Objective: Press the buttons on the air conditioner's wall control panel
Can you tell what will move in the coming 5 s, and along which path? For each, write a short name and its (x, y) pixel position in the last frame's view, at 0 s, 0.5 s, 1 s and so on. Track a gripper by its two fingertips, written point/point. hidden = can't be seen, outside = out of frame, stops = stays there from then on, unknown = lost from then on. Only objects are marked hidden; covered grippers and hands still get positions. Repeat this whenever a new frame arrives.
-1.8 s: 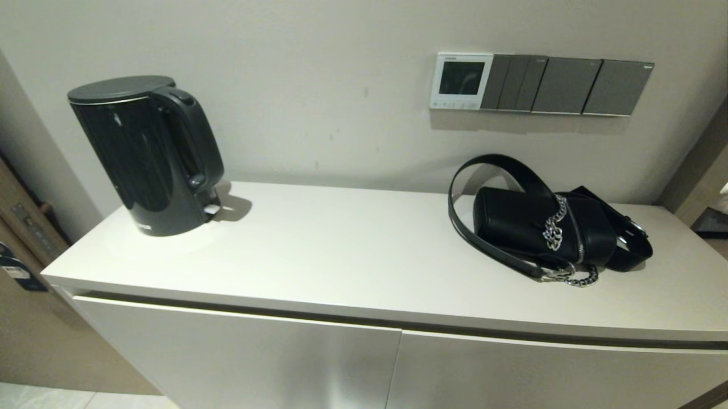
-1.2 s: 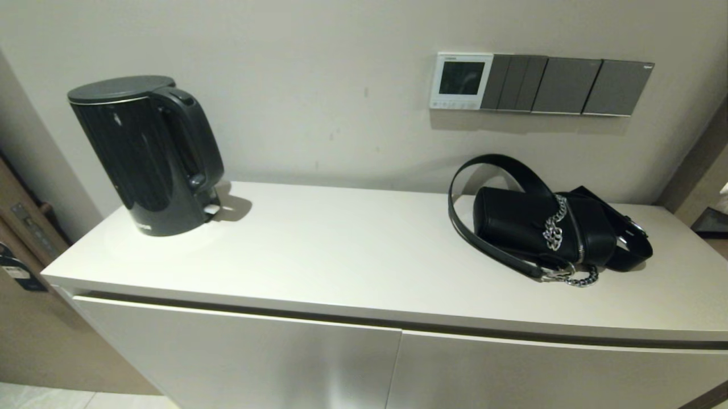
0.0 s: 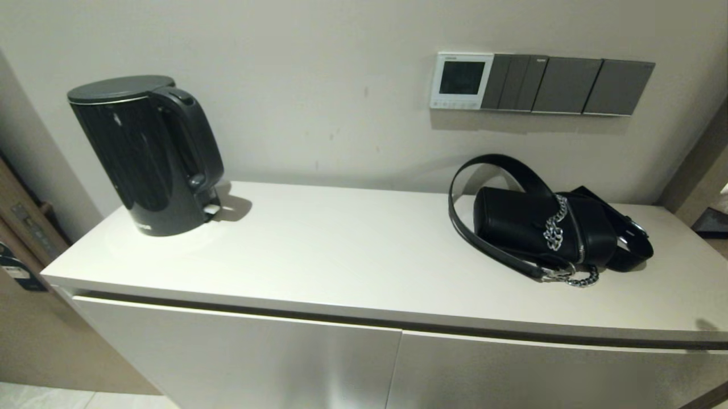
robot's right gripper: outside (664, 129)/(666, 129) (568, 99)/(570, 99) (520, 105)/(522, 105) (493, 105)/(495, 106) (483, 108)/(485, 108) (481, 106)/(483, 106) (479, 105)/(481, 105) (480, 103)/(482, 103) (477, 102)/(479, 103) (476, 95)/(478, 95)

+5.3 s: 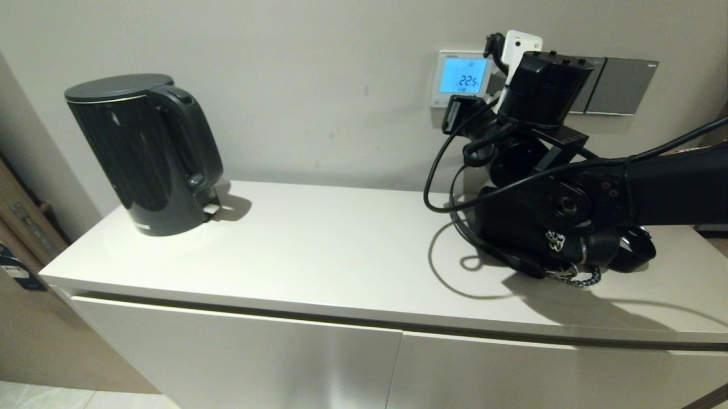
robot's right gripper: (470, 95)/(472, 95) (459, 104)/(461, 104) (456, 103)/(458, 103) (455, 103)/(457, 103) (454, 105)/(456, 105) stops

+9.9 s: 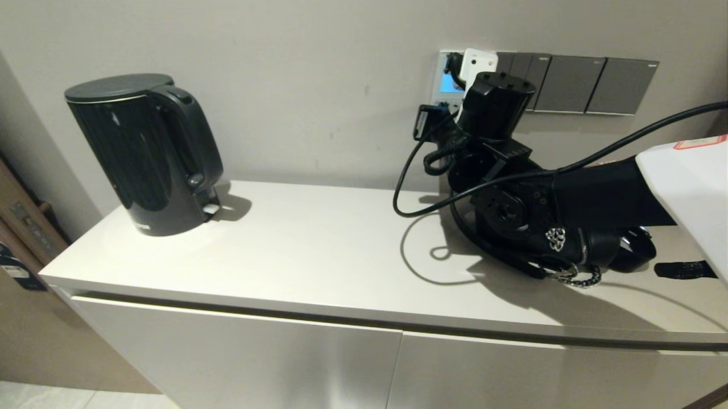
robot's right gripper: (441, 101)/(443, 101) (442, 101)/(444, 102) (468, 96)/(470, 96) (538, 81)/(540, 81) (677, 92)/(681, 92) outside outside outside outside outside outside

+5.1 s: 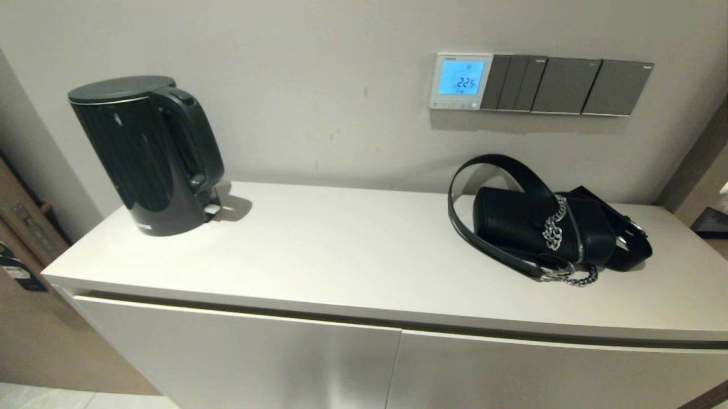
robot's right gripper: outside outside outside outside outside outside (717, 183)/(719, 183) (609, 132)/(611, 133) (541, 94)/(543, 94) (509, 103)/(511, 104) (495, 107)/(497, 107)

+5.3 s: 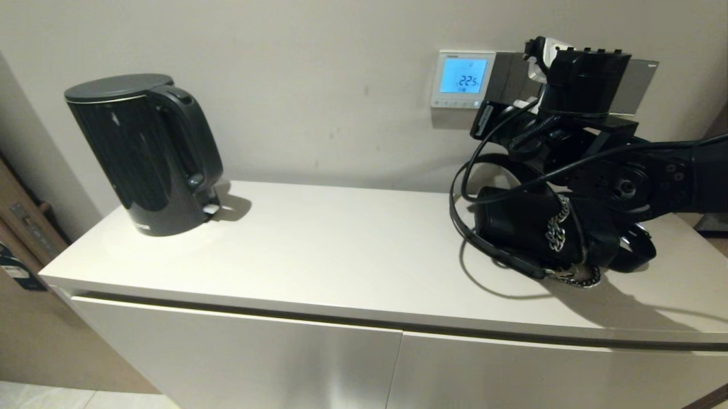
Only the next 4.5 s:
robot's right gripper: (490, 108)/(492, 108) (483, 102)/(485, 103) (479, 99)/(480, 99) (472, 101)/(473, 101) (472, 102)/(474, 102) (475, 94)/(477, 95) (474, 96)/(476, 96) (471, 102)/(473, 102) (471, 101)/(473, 102) (477, 90)/(479, 90)

